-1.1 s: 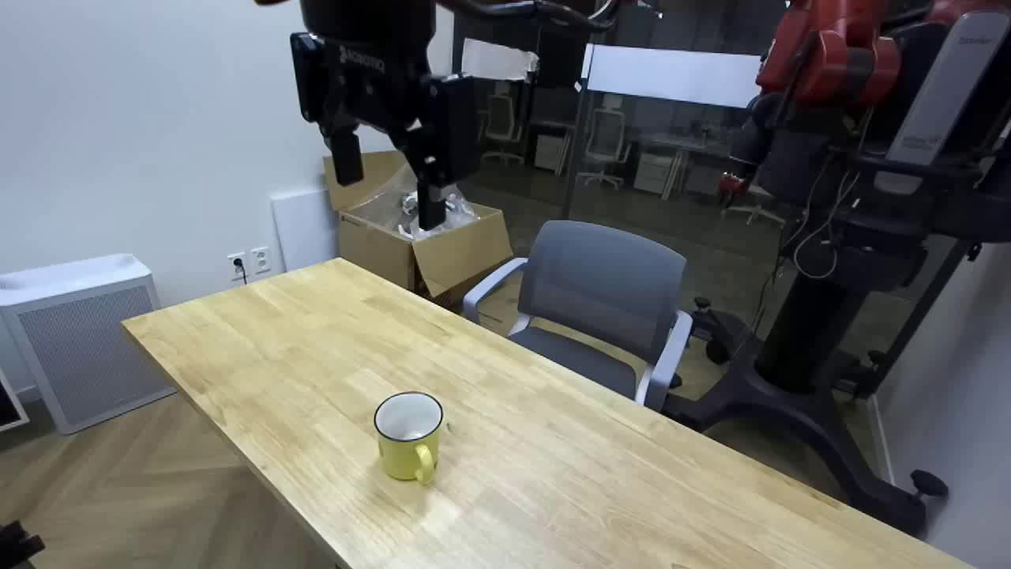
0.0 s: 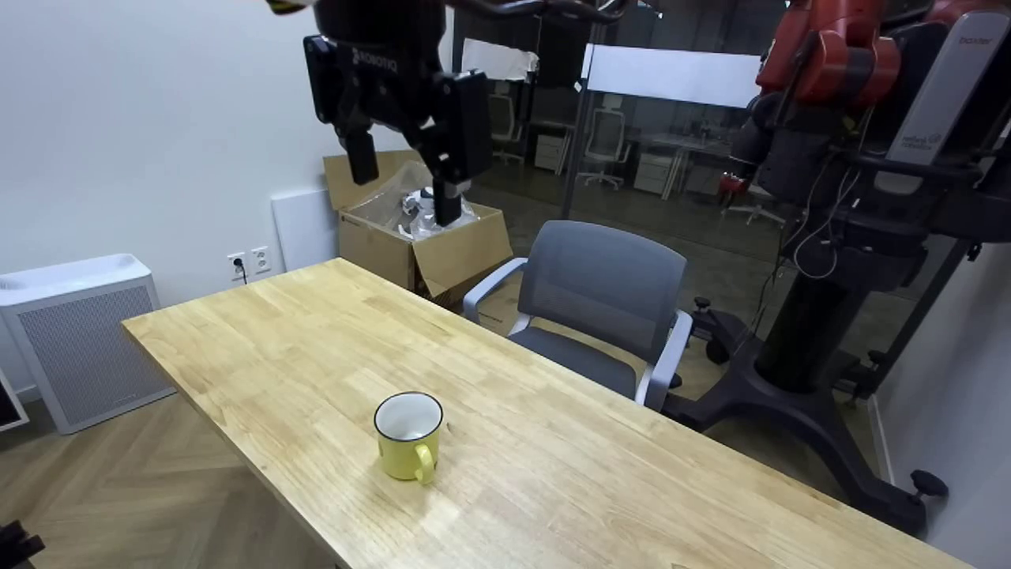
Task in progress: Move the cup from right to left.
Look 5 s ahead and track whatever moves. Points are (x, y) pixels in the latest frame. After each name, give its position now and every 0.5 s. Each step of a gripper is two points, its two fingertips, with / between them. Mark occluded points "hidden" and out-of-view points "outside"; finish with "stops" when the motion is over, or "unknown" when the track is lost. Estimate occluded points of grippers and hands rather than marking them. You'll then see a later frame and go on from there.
yellow mug: (409, 436) (409, 436) (409, 436) (409, 436) (409, 436) (409, 436) (409, 436) (411, 431) (413, 426) (415, 421) (420, 415)
gripper: (450, 217)/(374, 181) (505, 267)/(431, 242) (495, 345)/(421, 334) (489, 349)/(417, 339) (480, 387)/(413, 382) (485, 421)/(420, 419) (484, 427)/(421, 426) (483, 423)/(425, 421) (465, 429)/(435, 428) (447, 423)/(441, 423) (445, 423)/(439, 423)

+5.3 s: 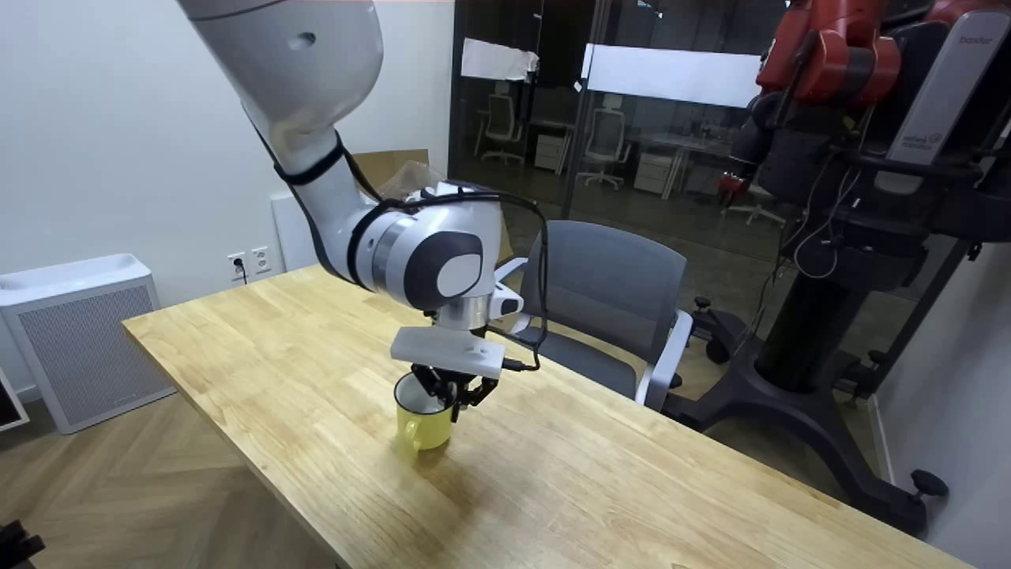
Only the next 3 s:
yellow mug: (423, 411) (478, 422) (525, 435) (518, 460) (518, 454) stops
gripper: (456, 419)/(450, 417) (522, 414)/(517, 411) (556, 459)/(551, 455) (541, 488)/(537, 483) (539, 482)/(536, 477) (547, 477)/(537, 461) (564, 467)/(539, 428)

